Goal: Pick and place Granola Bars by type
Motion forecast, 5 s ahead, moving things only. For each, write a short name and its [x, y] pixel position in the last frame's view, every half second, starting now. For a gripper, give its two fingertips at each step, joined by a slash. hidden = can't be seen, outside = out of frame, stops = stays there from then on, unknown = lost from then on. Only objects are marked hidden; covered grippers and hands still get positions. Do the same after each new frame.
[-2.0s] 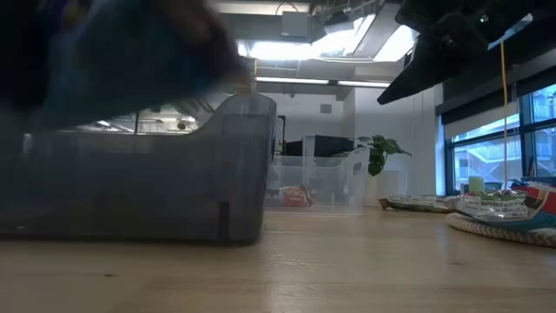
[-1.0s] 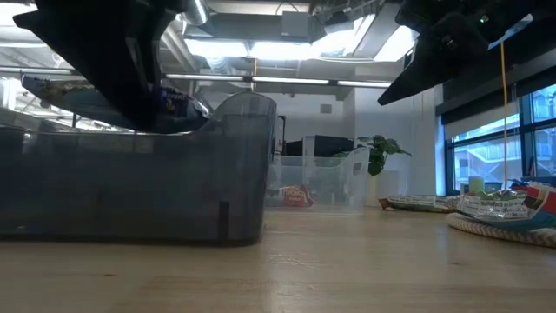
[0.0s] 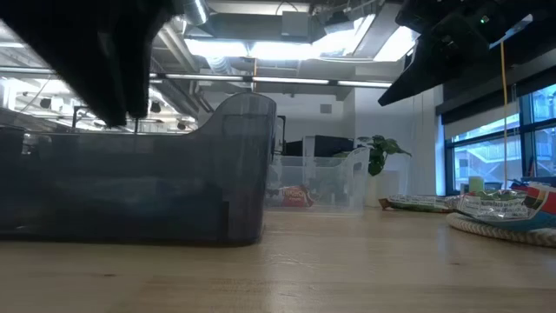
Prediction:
robot's left gripper: [139, 117]/[119, 124] outside outside outside outside outside outside outside outside outside outside

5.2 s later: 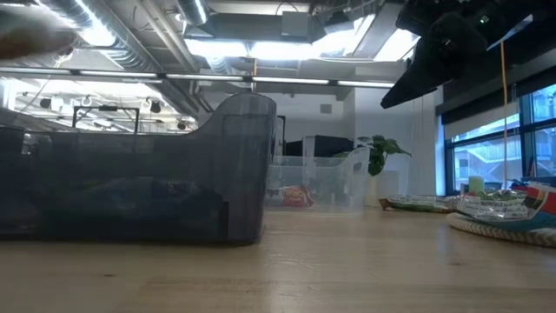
silver and brown granola bar: [22, 37] [94, 26] [125, 56] [122, 118] [151, 128] [163, 128] [162, 128] hidden hidden hidden hidden
robot's left gripper: outside outside [126, 79]/[126, 80] [131, 125]/[130, 126] [162, 135]/[160, 135] [170, 133]/[168, 133] [168, 134]/[166, 134] [157, 139]/[152, 139] [193, 73]/[185, 64] [190, 80]/[179, 72] [189, 81]/[178, 73]
robot's right gripper: [384, 104]/[381, 107] [387, 108]/[385, 110] [389, 110]/[386, 112] [386, 106]/[383, 108] [385, 105]/[384, 109] [393, 99]/[390, 110] [403, 110]/[404, 122] [399, 110]/[402, 122] [405, 70]/[412, 86] [475, 149]/[490, 153] [477, 206]/[515, 197]

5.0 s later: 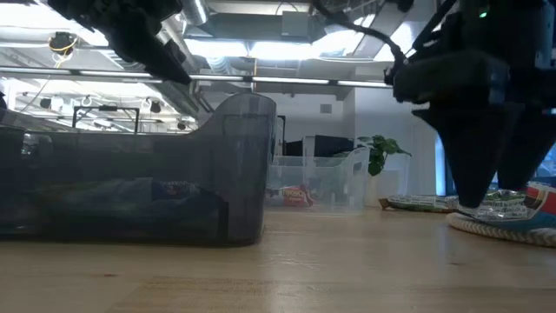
red and silver granola bar: [511, 209] [477, 179] [444, 150] [391, 123] [316, 133] [301, 172] [301, 198] stops
robot's left gripper: [189, 81]/[178, 73] [182, 89]/[171, 80] stops
robot's right gripper: [477, 206]/[515, 197] [488, 235]/[516, 221] [496, 227]/[504, 220] [371, 131]/[374, 131] [300, 152]/[301, 149] [284, 154]/[283, 154] [314, 55]/[306, 67] outside/[518, 71] outside outside outside

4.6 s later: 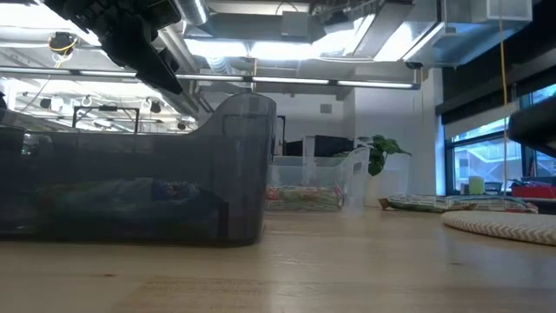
blue energy bar: hidden hidden hidden hidden [547, 155] [336, 33] [201, 59] [154, 118] [139, 173] [130, 206] [130, 206]
robot's left gripper: [180, 91]/[170, 81] [181, 90]/[171, 81] [181, 90]/[171, 81] [181, 90]/[171, 80] [181, 90]/[171, 80] [181, 90]/[171, 80] [181, 90]/[171, 80] [184, 87]/[174, 77] [185, 86]/[175, 76] [187, 84]/[177, 74] [190, 85]/[182, 77]
robot's right gripper: outside outside outside outside outside [297, 14]/[292, 18] [176, 32]/[181, 38] [170, 139]/[174, 138] [191, 114]/[198, 116] [505, 6]/[483, 44] outside

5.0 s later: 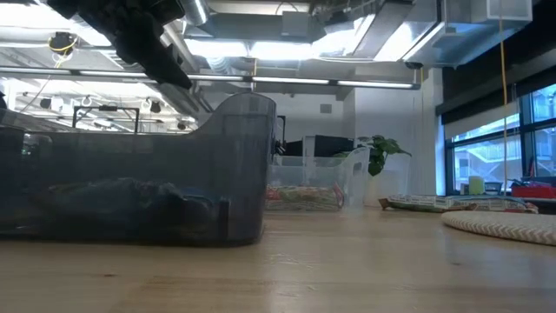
red and silver granola bar: hidden hidden hidden hidden [375, 30] [324, 97] [314, 141] [308, 175] [302, 189] stops
robot's left gripper: [190, 85]/[182, 77] [195, 91]/[191, 86] [195, 91]/[191, 87] [195, 91]/[192, 87] [195, 91]/[192, 86] [198, 88]/[194, 83] stops
robot's right gripper: outside outside outside outside [406, 35]/[402, 39] [313, 105]/[312, 104] [302, 146]/[300, 145] [306, 159]/[303, 155] [356, 97]/[352, 104] [393, 146]/[388, 148] [409, 174]/[406, 169]

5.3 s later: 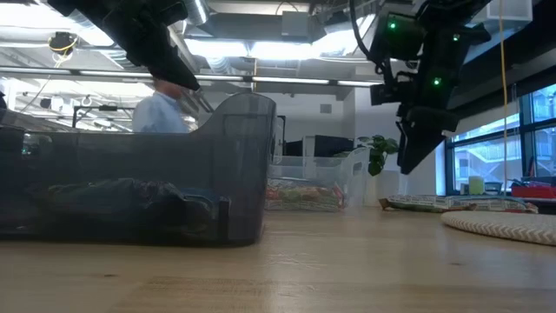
green and brown granola bar: [424, 203] [424, 203] [424, 203] [424, 203] [397, 136] [371, 69] [349, 16] hidden hidden hidden hidden
robot's left gripper: [198, 87]/[195, 82] [198, 87]/[195, 82] [198, 87]/[195, 82] [198, 87]/[195, 82] [198, 87]/[195, 82] [199, 86]/[195, 81] [218, 60]/[217, 51] outside [289, 16]/[284, 1] outside outside
robot's right gripper: [403, 174]/[399, 166] [404, 185]/[403, 177] [408, 211]/[407, 202] [410, 217]/[409, 211] [411, 216]/[410, 214] [396, 163]/[395, 164] outside outside outside outside outside

